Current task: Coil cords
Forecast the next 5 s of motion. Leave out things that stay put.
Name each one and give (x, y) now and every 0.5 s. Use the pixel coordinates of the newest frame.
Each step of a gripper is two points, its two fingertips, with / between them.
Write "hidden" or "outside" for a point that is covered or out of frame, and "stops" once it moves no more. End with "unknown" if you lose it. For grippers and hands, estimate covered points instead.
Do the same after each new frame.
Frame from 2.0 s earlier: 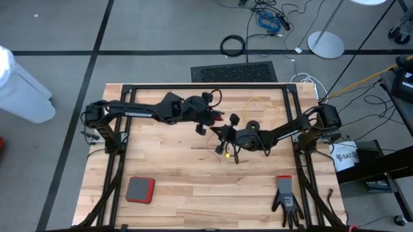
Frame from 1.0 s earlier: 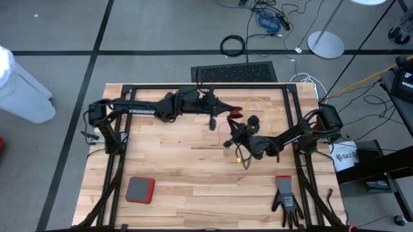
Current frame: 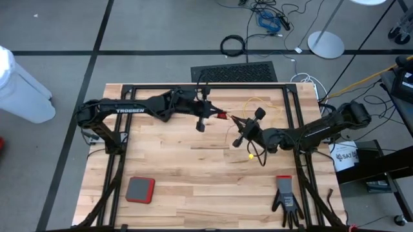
red wire spool: (222, 115) (229, 108) (234, 102) (237, 101) (237, 115) (224, 125) (214, 130) (211, 124) (210, 117) (215, 111) (225, 106)
robot's left gripper: (222, 111)/(222, 111) (227, 104)/(227, 104) (231, 97)/(231, 97) (234, 97)/(234, 97) (235, 109)/(235, 109) (222, 127)/(222, 127) (214, 125)/(214, 125) (212, 118)/(212, 118) (210, 112)/(210, 112) (216, 106)/(216, 106) (224, 98)/(224, 98)
robot's right gripper: (232, 117)/(232, 116) (228, 114)/(229, 114) (226, 111)/(226, 111) (224, 109)/(224, 109) (228, 113)/(228, 113) (226, 126)/(226, 126) (228, 131)/(228, 131) (229, 134)/(229, 134) (227, 134)/(227, 134) (226, 131)/(226, 131) (221, 125)/(221, 125)

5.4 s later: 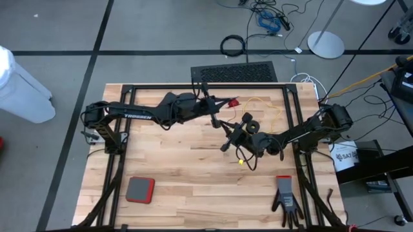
robot's right gripper: (220, 121)/(220, 121) (220, 118)/(220, 118) (220, 119)/(220, 119) (226, 129)/(229, 126) (231, 136)/(234, 133) (236, 134)/(239, 132) (238, 136)/(240, 135) (239, 136)/(240, 134) (240, 130)/(242, 128) (237, 122)/(239, 121) (243, 123)/(247, 120)

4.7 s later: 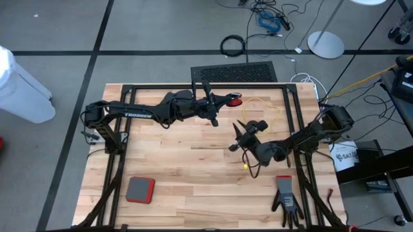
red wire spool: (234, 100) (234, 102) (234, 106) (233, 109) (232, 106) (234, 102) (235, 101) (237, 101) (239, 96) (242, 103) (226, 119)
robot's left gripper: (231, 98)/(231, 98) (232, 100)/(232, 100) (232, 104)/(232, 104) (232, 107)/(232, 107) (228, 101)/(228, 101) (231, 97)/(231, 97) (234, 100)/(234, 100) (234, 99)/(234, 99) (235, 94)/(235, 94) (238, 96)/(238, 96) (226, 113)/(226, 113)
robot's right gripper: (234, 122)/(237, 120) (244, 121)/(247, 118) (241, 113)/(244, 110) (243, 110)/(243, 110) (232, 118)/(232, 118) (219, 124)/(219, 124) (223, 118)/(223, 118) (219, 122)/(219, 122) (218, 119)/(218, 119) (213, 116)/(213, 116) (220, 118)/(220, 118)

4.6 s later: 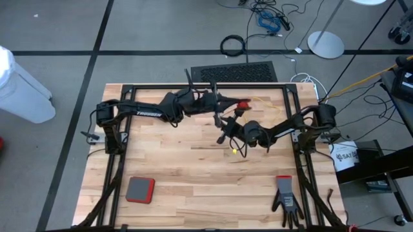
red wire spool: (243, 105) (222, 122) (205, 122) (203, 122) (219, 111) (224, 111) (226, 106) (226, 103) (225, 106) (226, 109) (226, 111)
robot's left gripper: (238, 99)/(238, 99) (221, 115)/(221, 115) (206, 118)/(206, 118) (205, 119)/(205, 119) (219, 108)/(219, 108) (223, 107)/(223, 107) (225, 103)/(225, 103) (226, 100)/(226, 100) (224, 104)/(224, 104) (227, 108)/(227, 108) (226, 116)/(226, 116)
robot's right gripper: (214, 116)/(214, 116) (220, 120)/(220, 120) (219, 129)/(219, 129) (215, 127)/(215, 127) (214, 122)/(214, 122) (216, 116)/(216, 116) (218, 120)/(218, 120) (222, 120)/(222, 119) (225, 123)/(226, 122) (228, 127)/(229, 126) (233, 128)/(234, 127)

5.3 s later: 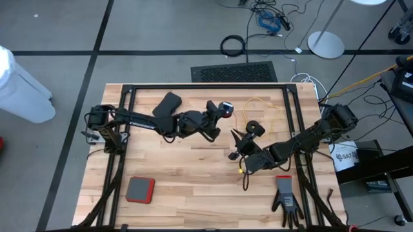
red wire spool: (226, 110) (228, 104) (230, 99) (232, 101) (233, 104) (233, 105) (233, 107) (234, 108) (234, 111) (235, 114) (236, 117)
robot's left gripper: (226, 111)/(226, 111) (230, 111)/(230, 111) (231, 102)/(231, 102) (232, 104)/(232, 104) (233, 107)/(233, 107) (233, 109)/(233, 109) (234, 111)/(234, 111) (234, 111)/(234, 111) (234, 114)/(234, 114) (235, 120)/(235, 120) (235, 120)/(235, 120)
robot's right gripper: (232, 130)/(233, 129) (229, 132)/(230, 130) (224, 141)/(224, 139) (228, 146)/(228, 145) (235, 136)/(236, 135) (241, 131)/(242, 130) (236, 131)/(237, 130) (231, 135)/(232, 134) (230, 133)/(231, 132) (229, 132)/(229, 131) (227, 131)/(228, 130)

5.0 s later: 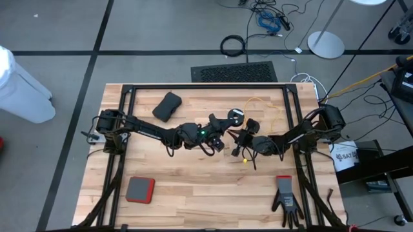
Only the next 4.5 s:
red wire spool: (236, 117) (236, 118) (236, 118) (236, 120) (236, 121) (236, 123) (235, 125) (236, 125) (237, 126) (237, 129)
robot's right gripper: (227, 131)/(228, 130) (223, 133)/(223, 133) (218, 134)/(218, 134) (220, 134)/(220, 134) (224, 129)/(224, 129) (225, 130)/(225, 130) (219, 131)/(219, 131) (227, 130)/(227, 130) (233, 130)/(233, 130) (230, 135)/(231, 134)

